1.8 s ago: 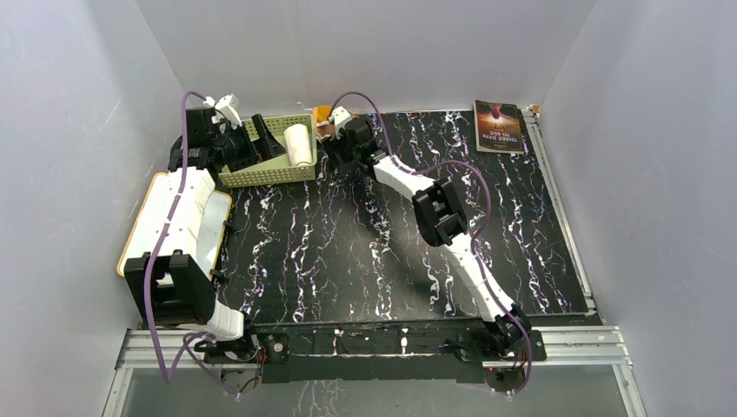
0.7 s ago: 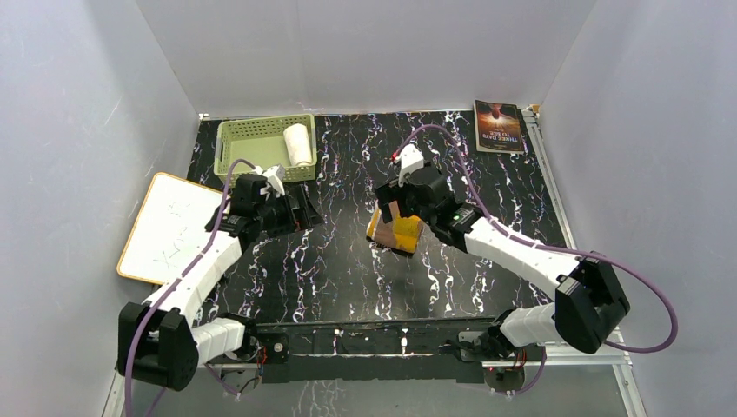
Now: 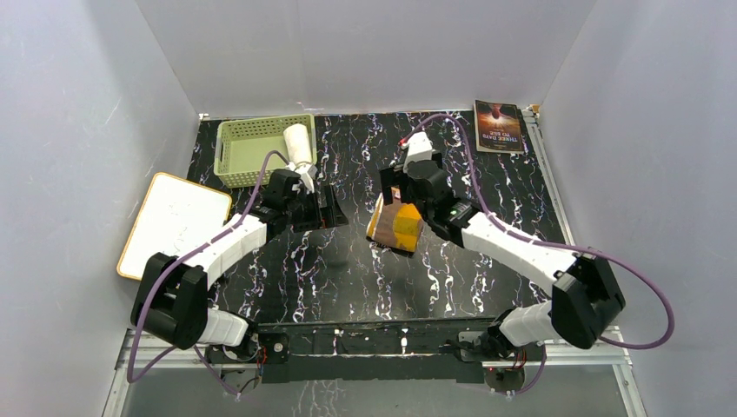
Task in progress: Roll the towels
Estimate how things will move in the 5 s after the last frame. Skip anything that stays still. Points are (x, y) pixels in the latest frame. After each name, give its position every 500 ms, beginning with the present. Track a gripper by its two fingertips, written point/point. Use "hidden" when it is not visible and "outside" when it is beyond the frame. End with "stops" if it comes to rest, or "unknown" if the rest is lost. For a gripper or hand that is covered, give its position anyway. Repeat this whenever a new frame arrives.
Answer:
orange and brown bear towel: (395, 229) (395, 229) (395, 229) (369, 234) (342, 238) (326, 241) (326, 241) (326, 241) (328, 238) (334, 229) (355, 204)
robot's left gripper: (320, 224)/(347, 220) (319, 229)/(345, 225) (318, 230)/(345, 227) (315, 232)/(343, 229) (285, 196)/(314, 191) (294, 230)/(318, 225) (296, 233)/(316, 227) (296, 230)/(315, 224) (295, 230)/(315, 224) (292, 226)/(313, 220) (287, 224)/(310, 219)
robot's right gripper: (385, 183)/(421, 173) (376, 201)/(393, 194) (383, 203)/(394, 199) (383, 195)/(387, 193) (336, 173)/(353, 163) (368, 215)/(392, 202) (354, 221)/(370, 210) (353, 213)/(363, 206) (354, 213)/(356, 212) (354, 209)/(355, 208) (365, 151)/(367, 150)

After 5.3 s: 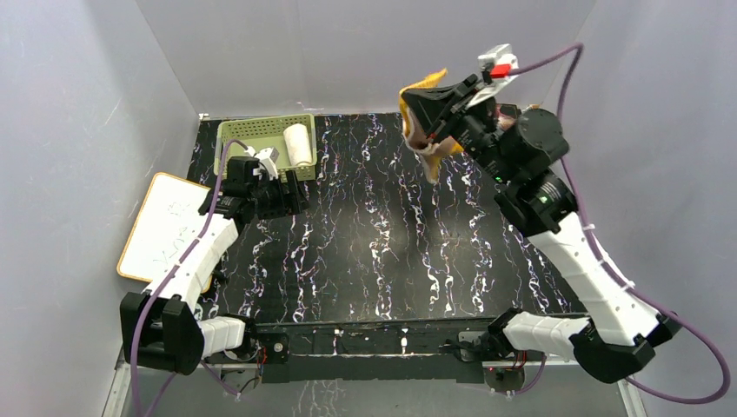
orange and brown bear towel: (430, 124) (424, 230) (424, 230) (424, 230) (421, 229) (405, 224) (398, 221) (375, 170) (388, 196) (371, 226) (363, 240)
robot's left gripper: (286, 209)/(310, 205) (290, 203)/(313, 204) (344, 227)/(369, 235) (340, 230)/(368, 231) (357, 235)/(358, 234) (331, 214)/(332, 214) (324, 216)/(326, 216) (300, 183)/(301, 182) (293, 187)/(294, 186) (287, 209)/(288, 208) (286, 219)/(287, 219)
robot's right gripper: (398, 92)/(401, 90) (342, 169)/(356, 161) (461, 155)/(484, 164) (471, 165)/(492, 176) (465, 179)/(487, 190) (429, 176)/(448, 177) (436, 190)/(445, 189) (444, 153)/(447, 153) (454, 170)/(486, 172) (429, 198)/(450, 200) (393, 225)/(412, 218)

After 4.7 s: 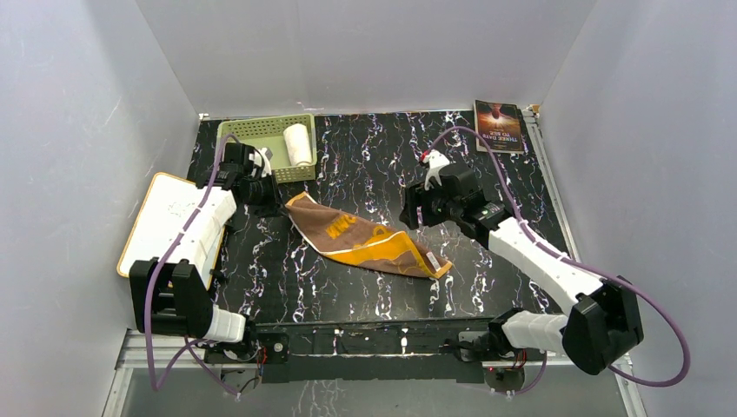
orange and brown bear towel: (363, 240) (363, 240) (363, 240) (363, 240) (353, 213) (355, 204) (345, 227) (341, 235) (340, 235) (339, 225) (337, 213)
robot's left gripper: (286, 213)/(287, 213) (289, 221)/(290, 221) (290, 224)/(291, 223) (291, 223)/(292, 222) (270, 204)/(271, 203) (260, 190)/(261, 189) (267, 216)/(268, 215) (272, 219)/(273, 218) (270, 218)/(271, 217) (261, 214)/(262, 213) (237, 173)/(238, 172)
robot's right gripper: (402, 216)/(423, 209) (394, 235)/(410, 230) (394, 239)/(411, 235) (395, 240)/(403, 238) (396, 200)/(400, 199) (422, 193)/(424, 192) (392, 238)/(407, 230) (371, 278)/(380, 264) (370, 291)/(377, 276) (374, 283)/(376, 280) (414, 169)/(417, 167)

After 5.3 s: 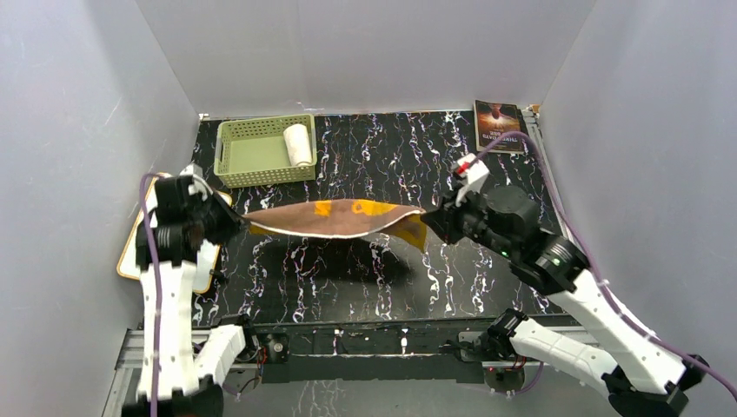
orange and brown bear towel: (337, 220) (333, 272) (336, 250) (339, 227) (339, 227) (339, 227) (338, 227) (335, 228) (346, 228) stops
robot's left gripper: (247, 221)/(248, 221) (258, 231)/(260, 230) (271, 218)/(273, 217) (254, 194)/(272, 183) (280, 234)/(289, 228) (287, 221)/(294, 217) (289, 222)/(296, 218) (287, 219)/(296, 214) (274, 208)/(287, 202) (255, 199)/(269, 193) (249, 198)/(263, 194)
robot's right gripper: (421, 216)/(424, 214) (407, 217)/(410, 216) (426, 213)/(429, 214) (400, 171)/(420, 176) (413, 217)/(429, 220) (414, 225)/(432, 230) (411, 232)/(424, 237) (410, 227)/(412, 228) (422, 234)/(445, 239) (419, 189)/(436, 192) (423, 179)/(437, 179)

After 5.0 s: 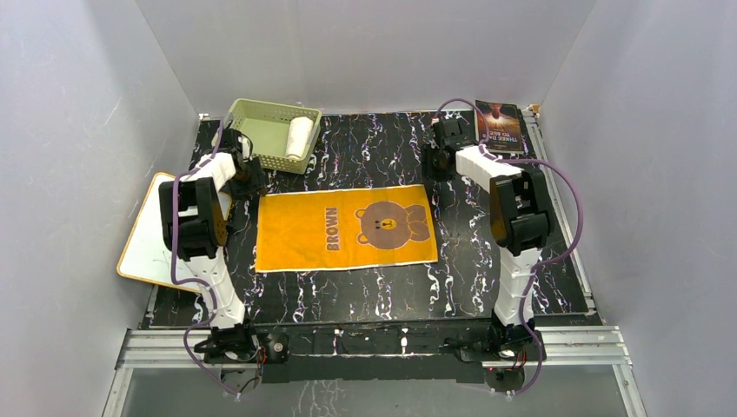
orange and brown bear towel: (346, 228) (346, 228) (347, 227) (348, 227) (348, 227) (348, 227) (348, 227) (344, 222) (349, 208) (352, 215) (352, 225)
robot's left gripper: (248, 198)/(263, 195) (248, 200)/(262, 197) (253, 200)/(259, 199) (261, 205)/(279, 200) (264, 204)/(280, 202) (261, 199)/(278, 198) (264, 198)/(273, 198) (268, 194)/(269, 194) (268, 180)/(269, 180) (273, 197)/(274, 197) (271, 213)/(272, 213)
robot's right gripper: (423, 180)/(437, 180) (416, 187)/(429, 185) (421, 187)/(426, 187) (422, 187)/(425, 187) (421, 188)/(424, 188) (418, 188)/(421, 188) (414, 188)/(417, 188) (414, 187)/(417, 186) (423, 165)/(427, 165) (430, 184)/(433, 184) (437, 212)/(441, 212)

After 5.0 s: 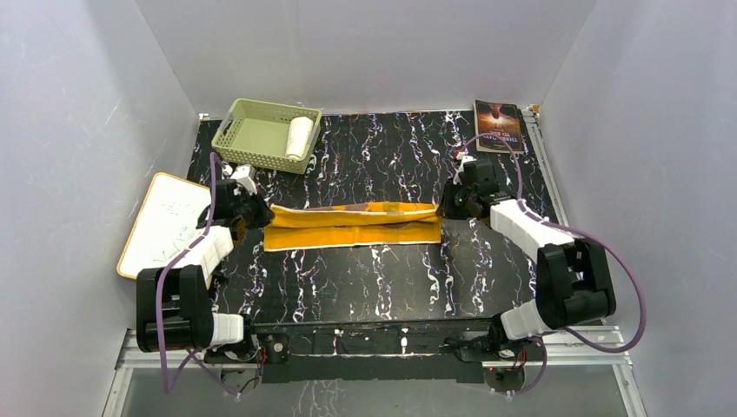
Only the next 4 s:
orange and brown bear towel: (352, 226) (352, 226) (352, 227) (354, 226) (344, 226) (327, 224) (336, 222) (347, 223) (353, 223)
robot's left gripper: (272, 214)/(273, 213) (259, 214)/(282, 209) (259, 236)/(279, 226) (265, 243)/(278, 236) (270, 237)/(271, 237) (234, 224)/(235, 223) (297, 205)/(298, 205) (345, 203)/(346, 203) (365, 210)/(366, 210)
robot's right gripper: (437, 213)/(442, 213) (439, 207)/(462, 210) (417, 200)/(434, 201) (415, 207)/(432, 208) (415, 212)/(433, 213) (420, 212)/(438, 213) (418, 206)/(438, 207) stops

